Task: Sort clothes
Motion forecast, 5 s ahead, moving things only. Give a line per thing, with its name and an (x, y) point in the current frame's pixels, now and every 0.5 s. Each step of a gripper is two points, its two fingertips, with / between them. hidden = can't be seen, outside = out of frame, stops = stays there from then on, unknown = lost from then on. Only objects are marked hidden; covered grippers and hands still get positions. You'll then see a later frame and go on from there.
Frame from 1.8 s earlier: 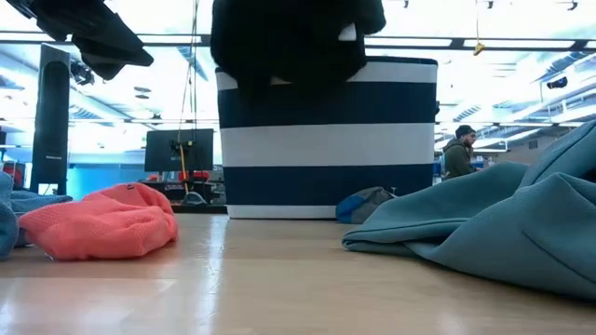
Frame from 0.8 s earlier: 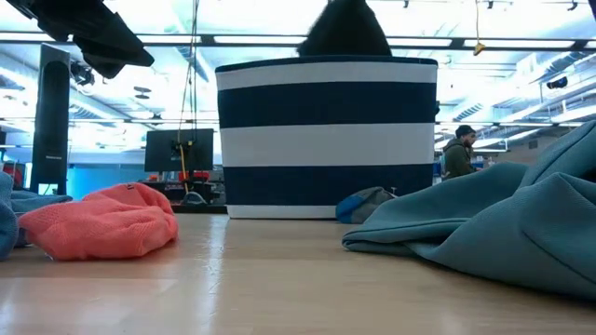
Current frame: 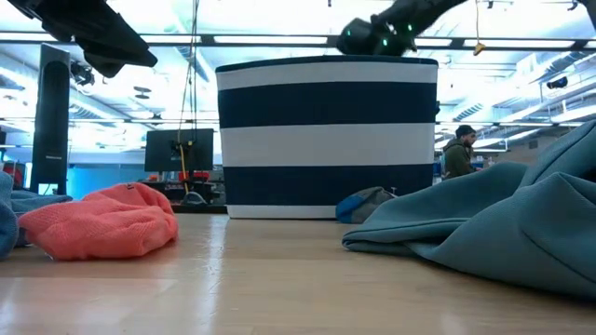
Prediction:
teal garment: (507, 220) (507, 220) (507, 220) (507, 220) (507, 220) (507, 220) (507, 220) (507, 220) (501, 220) (495, 210) (486, 186)
robot's left gripper: (154, 61)/(145, 48) (155, 61)/(146, 49) (159, 50)/(151, 37) stops
robot's right gripper: (345, 133)/(345, 133) (347, 149)/(354, 151) (353, 71)/(366, 81) (395, 7)/(407, 22) (443, 14)/(457, 26) (512, 36)/(523, 48) outside outside outside outside outside

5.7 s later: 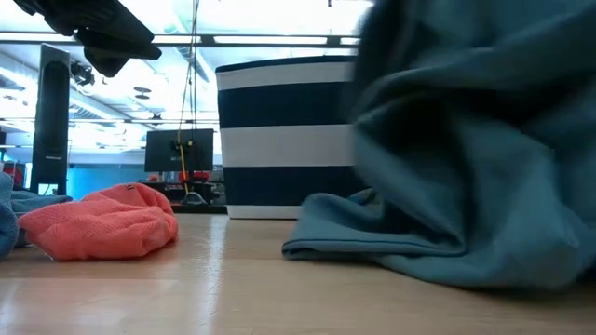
teal garment: (473, 152) (364, 135) (255, 119) (294, 115) (302, 117) (300, 133) (298, 140) (298, 140) (298, 140) (298, 140) (292, 140)
coral pink sock: (102, 224) (96, 225) (90, 225) (97, 229) stops
robot's right gripper: outside outside outside outside outside (339, 70)/(340, 70) (361, 142)/(362, 143) (355, 126)/(366, 131) (351, 57)/(368, 68) outside (420, 23)/(433, 35)

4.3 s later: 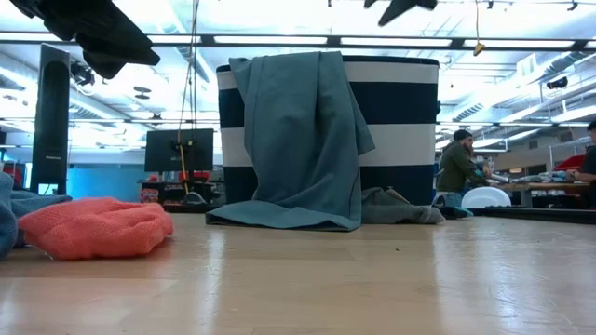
teal garment: (298, 140) (298, 140) (284, 141) (269, 143) (255, 145) (278, 79) (289, 99) (288, 112) stops
robot's left gripper: (156, 59)/(149, 45) (156, 59)/(149, 45) (156, 59)/(149, 45) (156, 59)/(149, 45) (157, 58)/(149, 44) (155, 60)/(148, 46) (154, 63)/(146, 49) (154, 63)/(146, 49) (153, 65)/(146, 52) (152, 69)/(144, 57) (152, 69)/(144, 57)
robot's right gripper: (367, 3)/(381, 20) outside (394, 90)/(408, 102) (336, 141)/(350, 148) (258, 116)/(260, 117) outside outside (320, 64)/(320, 64) (312, 147)/(312, 147) (309, 149)/(313, 151) (328, 75)/(339, 84)

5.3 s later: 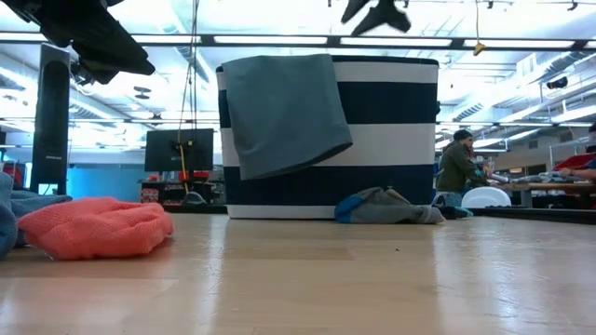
teal garment: (285, 112) (284, 112) (282, 112) (276, 93) (278, 55) (307, 43) (333, 61) hidden hidden hidden hidden
robot's left gripper: (152, 69)/(144, 57) (152, 70)/(145, 57) (150, 72)/(144, 60) (151, 72)/(144, 60) (151, 72)/(145, 60) (152, 72)/(146, 61) (155, 72)/(150, 61) (153, 78)/(147, 68) (151, 80)/(146, 70) (163, 54)/(158, 40) (163, 51)/(159, 35)
robot's right gripper: (344, 19)/(353, 33) outside/(372, 7) (327, 78)/(340, 84) (291, 53)/(297, 59) outside (332, 10)/(332, 10) (308, 113)/(308, 113) (306, 161)/(307, 161) (314, 91)/(322, 98) (356, 3)/(362, 13) outside

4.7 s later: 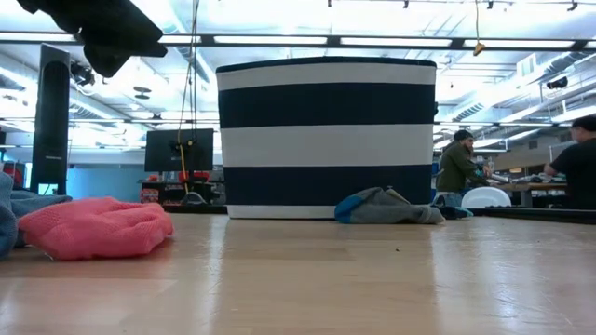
grey and blue sock: (386, 207) (386, 207) (386, 207) (386, 207) (383, 205) (378, 197) (380, 140) hidden hidden hidden hidden
robot's right gripper: outside (436, 3)/(440, 15) (417, 123)/(426, 131) (400, 160)/(418, 168) (385, 213)/(405, 210) (382, 217)/(384, 218) (395, 163)/(395, 163) (358, 2)/(359, 2) (344, 3)/(346, 4) (332, 67)/(339, 70) (336, 55)/(353, 62)

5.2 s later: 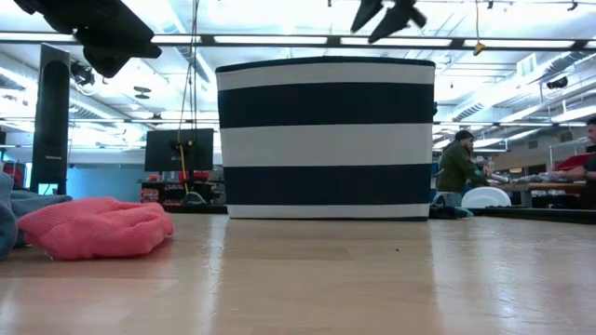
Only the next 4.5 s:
coral pink sock: (97, 229) (97, 229) (97, 229) (97, 229) (139, 226) (210, 179) (281, 106) (330, 13) (306, 40) hidden
robot's left gripper: (158, 52)/(150, 36) (117, 65)/(102, 46) (121, 107)/(108, 92) (123, 174)/(112, 165) (146, 248)/(139, 248) (192, 203)/(192, 203) (265, 81)/(265, 81) outside (294, 29)/(294, 29) (278, 46)/(282, 44)
robot's right gripper: (352, 28)/(369, 39) (397, 8)/(409, 27) (429, 51)/(441, 80) (454, 62)/(459, 97) (443, 26)/(443, 67) (445, 32)/(445, 71) (446, 35)/(446, 73) (449, 43)/(448, 79) (451, 52)/(450, 84) (454, 60)/(452, 90)

